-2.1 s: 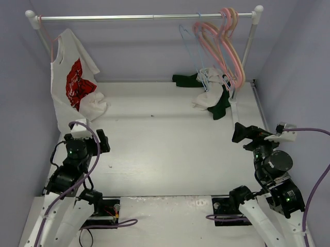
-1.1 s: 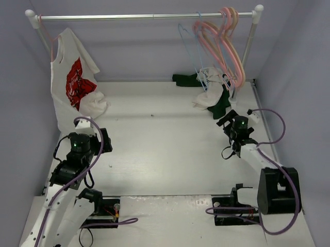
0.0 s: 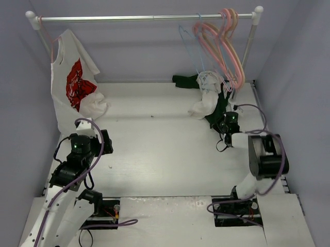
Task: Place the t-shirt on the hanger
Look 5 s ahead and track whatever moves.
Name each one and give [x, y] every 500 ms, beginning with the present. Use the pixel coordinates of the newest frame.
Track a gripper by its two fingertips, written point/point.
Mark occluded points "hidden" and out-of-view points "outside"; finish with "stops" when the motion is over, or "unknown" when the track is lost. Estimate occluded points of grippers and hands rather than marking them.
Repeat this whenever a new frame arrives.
white t-shirt with green sleeves: [207, 99] [184, 118] [171, 133] [168, 135] [168, 135] [164, 132] [156, 129] stops
robot's left gripper: [90, 142]/[110, 140] [94, 144]/[114, 142] [96, 148]/[115, 146] [116, 158]/[131, 154] [128, 156]/[132, 155] [120, 140]/[122, 140] [122, 126]/[134, 125] [146, 155]/[158, 157] [148, 156]/[160, 158] [151, 156]/[157, 157] [150, 156]/[154, 157]
robot's right gripper: [212, 122]/[213, 123] [166, 143]/[168, 143] [136, 158]/[149, 149] [184, 137]/[199, 134] [190, 139]/[205, 137] [194, 137]/[209, 136] [196, 139]/[207, 140] [194, 145]/[200, 145] [191, 145]/[197, 146] [187, 147]/[193, 147] [184, 149]/[190, 149]

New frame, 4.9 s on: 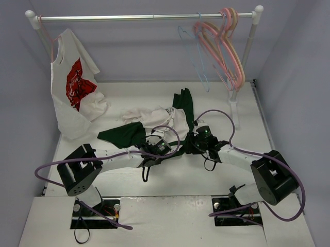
white t-shirt with green sleeves: [156, 129] [156, 129] [155, 127] [158, 106] [161, 129] [159, 140] [159, 142] stops
robot's left gripper: [151, 156]/[155, 157] [150, 156]/[154, 156] [147, 151]/[149, 151] [137, 75]/[140, 75] [129, 88]/[132, 89] [135, 127]/[137, 128] [141, 135]/[143, 135] [129, 124]/[140, 124] [105, 118]/[121, 117] [102, 123]/[118, 122] [103, 123]/[119, 122]
robot's right gripper: [184, 149]/[190, 149] [183, 148]/[185, 148] [187, 138]/[189, 138] [181, 70]/[184, 69] [179, 86]/[181, 84] [182, 136]/[185, 135] [178, 131]/[190, 125] [181, 130]/[194, 124] [188, 99]/[205, 93] [194, 76]/[211, 72] [199, 75]/[206, 73]

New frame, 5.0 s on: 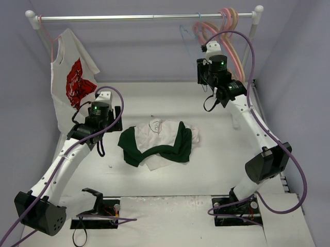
blue wire hanger: [195, 53] [195, 50] [194, 50] [196, 72] [196, 98] [197, 101] [197, 101] [197, 103] [194, 104] [183, 113] [170, 123]
robot's left gripper: [103, 123]/[119, 122] [103, 123]/[119, 122] [105, 124]/[120, 123] [118, 136]/[133, 138] [129, 153]/[141, 158] [132, 153]/[143, 158] [131, 154]/[143, 159] [133, 156]/[140, 159] [135, 151]/[137, 152] [128, 115]/[130, 116] [124, 111]/[126, 112]
robot's right gripper: [199, 74]/[206, 73] [199, 70]/[201, 69] [202, 65]/[205, 64] [203, 97]/[206, 96] [207, 120]/[209, 119] [207, 122]/[209, 122] [207, 123]/[209, 122] [207, 124]/[209, 123] [205, 125]/[207, 124] [198, 133]/[200, 132] [190, 141]/[191, 140]

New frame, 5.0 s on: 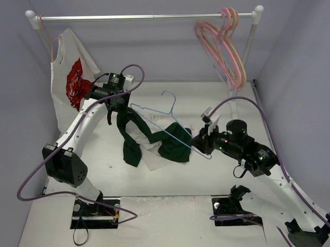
white t-shirt with green sleeves: [155, 138] [155, 138] [154, 139] [154, 139] [154, 139] [154, 139] [154, 139] [154, 139] [154, 138] [152, 132] [152, 133]
blue wire hanger: [170, 123] [163, 131] [162, 132] [162, 132] [161, 133] [161, 134] [157, 135] [153, 136] [153, 128] [154, 116] [153, 119]
robot's left gripper: [123, 111]/[125, 111] [124, 110]/[126, 111] [121, 115]/[123, 116] [120, 117]/[122, 117] [119, 118]/[121, 119] [119, 119]/[121, 120] [123, 122]/[125, 122] [125, 117]/[127, 118] [133, 112]/[135, 113] [139, 102]/[141, 103] [143, 109]/[145, 109]
robot's right gripper: [189, 142]/[191, 140] [183, 147]/[184, 146] [183, 147]/[184, 146] [183, 148]/[185, 146] [182, 149]/[184, 147] [182, 149]/[183, 148] [179, 150]/[180, 148] [173, 149]/[175, 147] [172, 140]/[173, 138] [178, 126]/[180, 124] [177, 135]/[178, 133]

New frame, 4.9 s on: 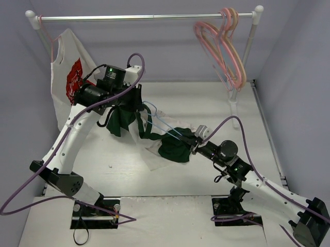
white t-shirt with green sleeves: [152, 133] [153, 133] [154, 131] [155, 131] [157, 132] [156, 132] [154, 132] [152, 133] [150, 136] [148, 141] [147, 142]
blue wire hanger: [153, 119] [154, 118] [155, 115] [156, 113] [156, 112] [156, 113] [154, 115] [153, 118] [151, 120] [148, 124] [141, 118]
robot's left gripper: [142, 108]/[144, 109] [146, 106]/[148, 107] [147, 107]/[148, 107] [150, 107]/[152, 107] [155, 105]/[159, 106] [134, 104]/[148, 109] [127, 101]/[140, 112] [133, 99]/[142, 112] [138, 107]/[143, 117] [138, 119]/[139, 122] [132, 120]/[134, 122]
robot's right gripper: [177, 134]/[178, 132] [174, 132]/[175, 130] [177, 128]/[179, 126] [174, 127]/[175, 126] [174, 126]/[175, 124] [175, 126]/[176, 125] [174, 128]/[175, 127] [173, 130]/[174, 128] [172, 132]/[173, 130] [171, 128]/[172, 125] [176, 108]/[187, 100]

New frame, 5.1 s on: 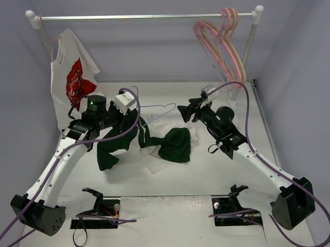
white t-shirt with green sleeves: [147, 142] [145, 140] [145, 140] [145, 140] [146, 140] [146, 139] [148, 138] [150, 137] [150, 133] [151, 123] [146, 133]
blue wire hanger: [140, 115] [130, 109] [128, 110] [128, 110] [129, 110] [131, 111] [138, 112] [143, 115] [143, 111] [139, 97] [141, 109]
robot's left gripper: [129, 118]/[131, 120] [122, 113]/[125, 114] [121, 114]/[123, 115] [121, 114]/[123, 115] [121, 114]/[124, 115] [122, 116]/[124, 117] [128, 120]/[130, 121] [130, 122]/[132, 124] [130, 120]/[132, 122] [126, 104]/[129, 106] [128, 113]/[130, 115]
robot's right gripper: [178, 106]/[189, 100] [158, 129]/[162, 127] [140, 136]/[147, 135] [137, 139]/[144, 138] [139, 139]/[142, 138] [158, 124]/[160, 123] [174, 111]/[176, 111] [186, 105]/[187, 104] [184, 97]/[186, 96] [168, 84]/[170, 83] [163, 96]/[165, 95]

